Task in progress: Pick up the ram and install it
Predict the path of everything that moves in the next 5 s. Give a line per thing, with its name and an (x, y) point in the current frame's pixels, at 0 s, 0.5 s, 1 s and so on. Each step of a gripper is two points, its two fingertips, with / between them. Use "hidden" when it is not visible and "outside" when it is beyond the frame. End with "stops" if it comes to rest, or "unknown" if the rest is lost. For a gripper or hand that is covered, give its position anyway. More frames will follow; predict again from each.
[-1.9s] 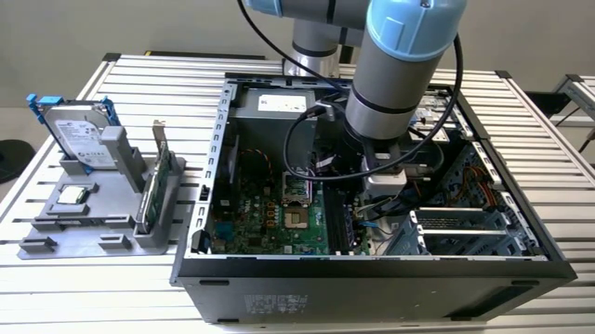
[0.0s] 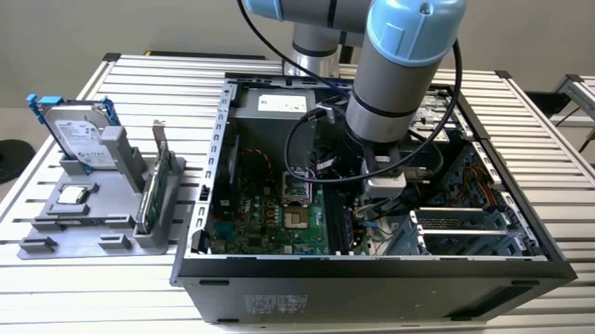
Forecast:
gripper: (348, 201)/(348, 201) (348, 201)/(348, 201) (348, 202)/(348, 202) (348, 202)/(348, 202) (330, 199)/(368, 199) (324, 196)/(375, 196) (350, 195)/(350, 195) stops

